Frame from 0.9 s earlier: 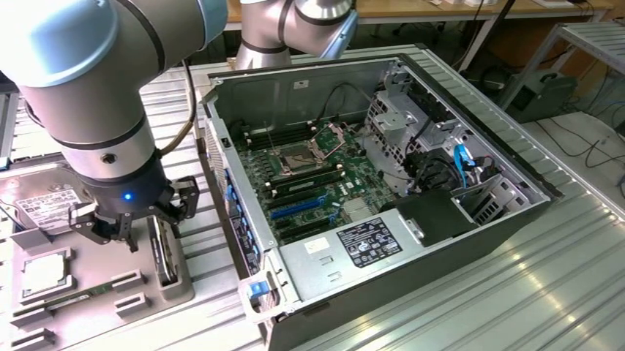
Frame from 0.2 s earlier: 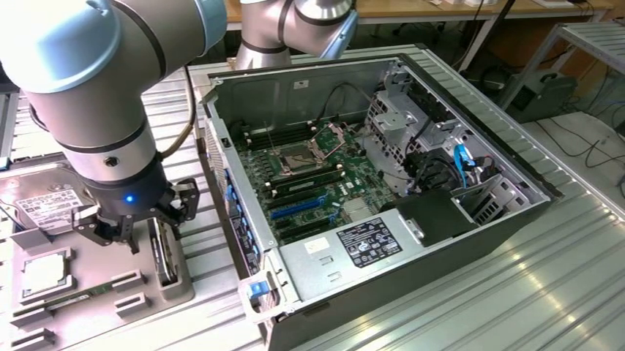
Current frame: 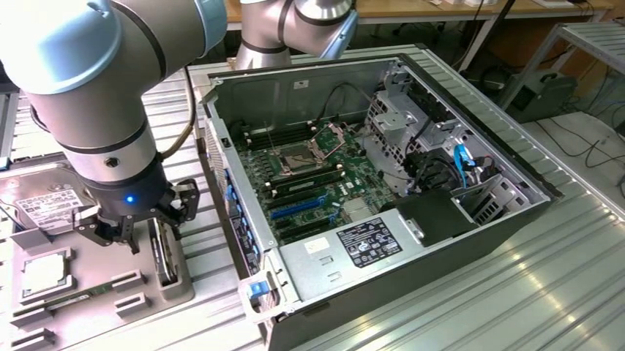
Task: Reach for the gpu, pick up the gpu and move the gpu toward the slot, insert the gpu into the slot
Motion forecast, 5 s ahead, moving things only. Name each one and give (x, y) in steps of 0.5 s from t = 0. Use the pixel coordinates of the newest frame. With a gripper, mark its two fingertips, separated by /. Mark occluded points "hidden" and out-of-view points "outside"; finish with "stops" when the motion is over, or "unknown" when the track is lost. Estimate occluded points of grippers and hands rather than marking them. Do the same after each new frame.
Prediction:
gripper: (176, 233)/(140, 245) (177, 233)/(140, 245) (174, 235)/(143, 245) (170, 236)/(148, 244) (170, 236)/(148, 243) (171, 236)/(149, 243) stops

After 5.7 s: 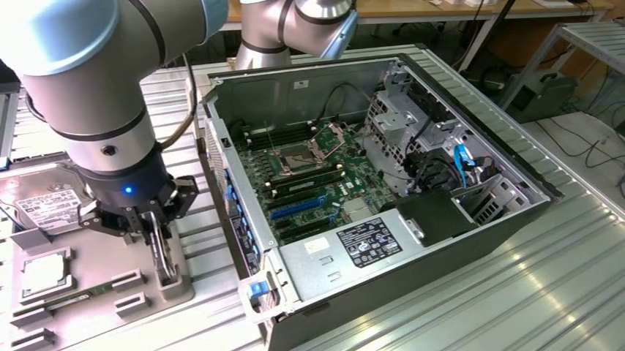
graphics card: (160, 246) (158, 242) (155, 238) (153, 234) (151, 230) (148, 225) (146, 220) (143, 215) (137, 202) (132, 190) (126, 177)
gripper: (166, 234)/(152, 238) (164, 229)/(150, 234) (163, 226)/(148, 231) (161, 223)/(146, 227) (159, 219)/(144, 223) (158, 214)/(142, 219) (156, 211)/(141, 216) (154, 205)/(138, 210) (149, 194)/(132, 198) (144, 181)/(126, 185) (139, 169)/(120, 174)

